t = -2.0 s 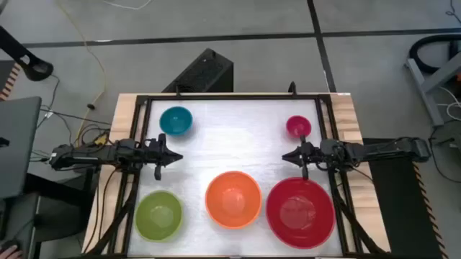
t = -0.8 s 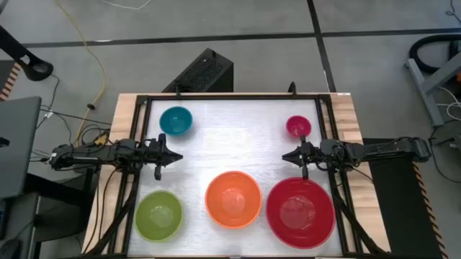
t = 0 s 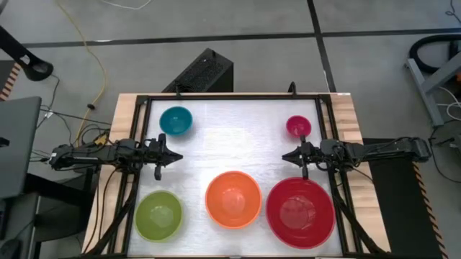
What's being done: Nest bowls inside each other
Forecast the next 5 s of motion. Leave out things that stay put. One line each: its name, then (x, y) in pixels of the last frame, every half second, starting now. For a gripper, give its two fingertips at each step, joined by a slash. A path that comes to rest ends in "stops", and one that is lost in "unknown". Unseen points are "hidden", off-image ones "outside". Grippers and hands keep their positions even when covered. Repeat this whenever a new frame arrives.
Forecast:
orange bowl: (233, 200) (233, 200) (233, 200) (233, 200) (233, 200) (233, 200) (233, 200) (233, 200) (233, 200) (232, 197) (240, 191)
robot's left gripper: (183, 157)/(183, 157) (183, 157)/(183, 157) (182, 149)/(182, 149) (177, 139)/(177, 139) (184, 139)/(184, 139) (189, 142)/(190, 145) (194, 152)/(193, 160) stops
robot's right gripper: (282, 159)/(282, 156) (282, 159)/(282, 156) (282, 159)/(282, 156) (281, 149)/(281, 147) (271, 146)/(271, 143) (254, 159)/(254, 153) (244, 175)/(245, 163) (238, 178)/(241, 168) (237, 180)/(239, 170) (237, 173)/(238, 172) (245, 164)/(245, 163)

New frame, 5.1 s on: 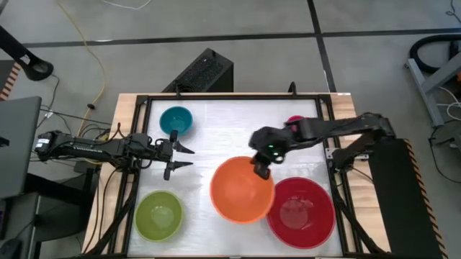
orange bowl: (242, 190) (277, 216) (291, 213) (298, 212) stops
robot's right gripper: (251, 165)/(252, 164) (287, 188)/(287, 187) (314, 191)/(315, 191) (315, 194)/(315, 193) (316, 194)/(317, 194) (315, 194)/(316, 193) (314, 193)/(319, 191) (317, 191)/(322, 188) (295, 174)/(299, 171) (247, 159)/(249, 155) (222, 142)/(223, 139)

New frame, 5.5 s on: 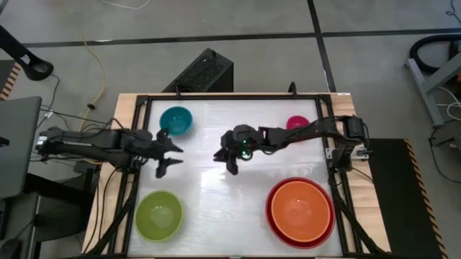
green bowl: (158, 216) (158, 216) (158, 216) (158, 215) (157, 216) (163, 213) (179, 200) (191, 182) (198, 171) (211, 169) (226, 171)
robot's left gripper: (183, 153)/(183, 162) (167, 185)/(163, 194) (168, 190)/(164, 200) (168, 190)/(163, 200) (164, 196)/(164, 197) (172, 193)/(172, 193) (187, 180)/(187, 180) (189, 159)/(189, 159) (192, 151)/(192, 151) (202, 151)/(202, 151) (202, 143)/(203, 147)
robot's right gripper: (214, 159)/(215, 155) (218, 189)/(218, 184) (220, 198)/(220, 193) (222, 201)/(222, 196) (223, 204)/(224, 199) (222, 212)/(222, 206) (223, 209)/(224, 204) (217, 175)/(220, 171) (216, 158)/(220, 152) (218, 155)/(222, 152) (228, 153)/(228, 153)

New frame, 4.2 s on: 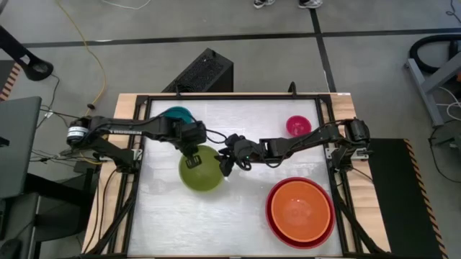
green bowl: (202, 168) (217, 170) (232, 172) (260, 187) (291, 205) (296, 211) stops
robot's left gripper: (197, 152)/(197, 152) (204, 149)/(205, 149) (198, 138)/(199, 144) (199, 152)/(199, 158) (203, 172)/(202, 179) stops
robot's right gripper: (215, 157)/(219, 151) (223, 153)/(224, 153) (237, 155)/(237, 154) (271, 169)/(272, 168) (308, 189)/(308, 188) (312, 196)/(312, 196) (314, 197)/(314, 196) (316, 195)/(316, 194) (318, 195)/(325, 193) (311, 187)/(317, 185) (259, 166)/(264, 163)

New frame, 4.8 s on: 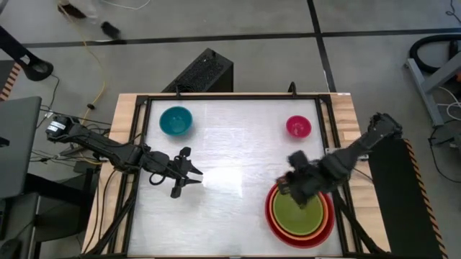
teal bowl: (176, 121) (176, 121) (176, 121) (176, 121) (176, 121) (176, 121) (176, 122) (198, 147) (206, 152) (214, 158) (215, 157)
robot's left gripper: (203, 175)/(201, 182) (200, 173)/(199, 180) (188, 143)/(189, 149) (178, 135)/(177, 141) (178, 132)/(177, 142) (177, 133)/(177, 139) (175, 137)/(175, 137) (190, 160)/(190, 160) (201, 171)/(201, 171) (205, 169)/(205, 169) (206, 169)/(205, 169)
robot's right gripper: (283, 176)/(288, 174) (229, 150)/(234, 147) (221, 141)/(225, 138) (231, 146)/(234, 142) (233, 153)/(237, 149) (234, 154)/(237, 150) (249, 155)/(252, 151) (266, 140)/(271, 138) (236, 145)/(242, 142) (222, 152)/(230, 147) (226, 150)/(227, 149)

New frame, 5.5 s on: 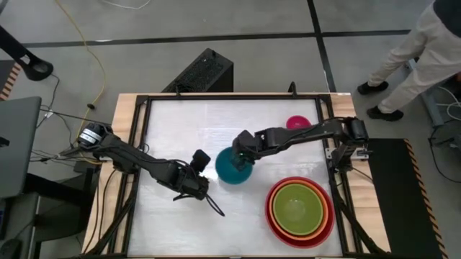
teal bowl: (234, 165) (262, 181) (285, 201) (298, 210) stops
robot's left gripper: (204, 165)/(201, 169) (197, 161)/(194, 167) (198, 170)/(198, 171) (198, 172)/(198, 172) (198, 173)/(198, 173) (198, 173)/(198, 173) (198, 173)/(198, 173) (198, 173)/(198, 173) stops
robot's right gripper: (244, 154)/(244, 153) (272, 165)/(273, 165) (303, 198)/(303, 198) (311, 202)/(312, 202) (310, 202)/(310, 202) (313, 201)/(313, 200) (312, 202)/(319, 200) (305, 192)/(313, 190) (283, 149)/(291, 147) (301, 125)/(309, 123) (310, 129)/(318, 130)

